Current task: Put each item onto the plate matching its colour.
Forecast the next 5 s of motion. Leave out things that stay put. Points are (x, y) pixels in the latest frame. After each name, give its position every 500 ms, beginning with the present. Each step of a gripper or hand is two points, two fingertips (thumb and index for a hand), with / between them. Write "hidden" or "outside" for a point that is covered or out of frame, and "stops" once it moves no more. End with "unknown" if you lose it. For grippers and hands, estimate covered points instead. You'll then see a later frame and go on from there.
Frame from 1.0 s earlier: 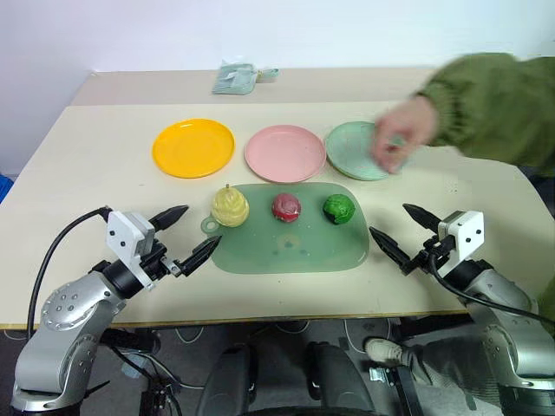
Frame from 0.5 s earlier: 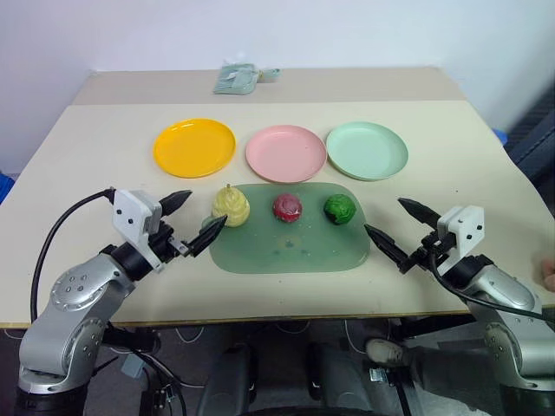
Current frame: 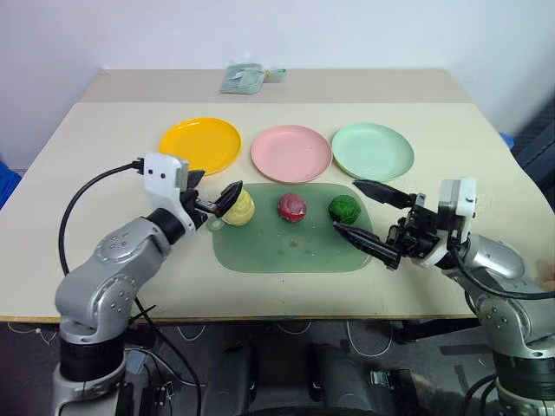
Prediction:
yellow pear: (236, 206) (233, 204) (230, 201) (216, 177) (194, 153) (184, 144) (182, 145) (179, 146) (177, 147) stops
red round fruit: (291, 207) (291, 207) (291, 207) (291, 207) (289, 207) (288, 207) (287, 206) (286, 205) (278, 177) (271, 156) (269, 147)
left gripper: (206, 171)/(243, 181) (211, 180)/(245, 188) (214, 187)/(244, 194) (201, 163)/(233, 165) (178, 135)/(213, 132) (183, 141)/(217, 148) (197, 174)/(227, 196) (212, 207)/(237, 244) (212, 214)/(238, 252) (212, 219)/(238, 260) (217, 218)/(238, 262)
right gripper: (333, 223)/(352, 182) (331, 234)/(348, 190) (330, 241)/(348, 196) (329, 230)/(349, 186) (324, 209)/(350, 169) (308, 205)/(333, 169) (292, 209)/(313, 181) (277, 214)/(293, 192) (279, 178)/(300, 155) (285, 145)/(311, 122) (308, 155)/(335, 134)
human hand: (543, 286)/(539, 266) (543, 286)/(540, 266) (543, 286)/(541, 266) (541, 285)/(541, 266) (537, 284)/(539, 266) (536, 283)/(539, 265) (535, 281)/(538, 264) (533, 280)/(537, 263) (532, 278)/(534, 261) stops

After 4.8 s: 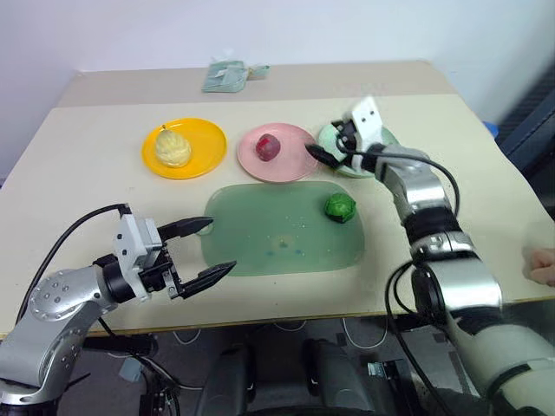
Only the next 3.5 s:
green round vegetable: (340, 207) (346, 216) (352, 225) (353, 225) (352, 182) (360, 145) (365, 142) (365, 145)
left gripper: (214, 218)/(237, 262) (221, 218)/(240, 262) (228, 218)/(244, 262) (229, 218)/(245, 262) (226, 217)/(244, 260) (208, 207)/(235, 244) (183, 196)/(220, 223) (166, 194)/(206, 215)
right gripper: (304, 145)/(331, 123) (313, 170)/(340, 151) (323, 195)/(349, 179) (328, 223)/(351, 203) (333, 184)/(357, 167) (338, 145)/(361, 131) (354, 161)/(381, 144) (373, 198)/(407, 177)

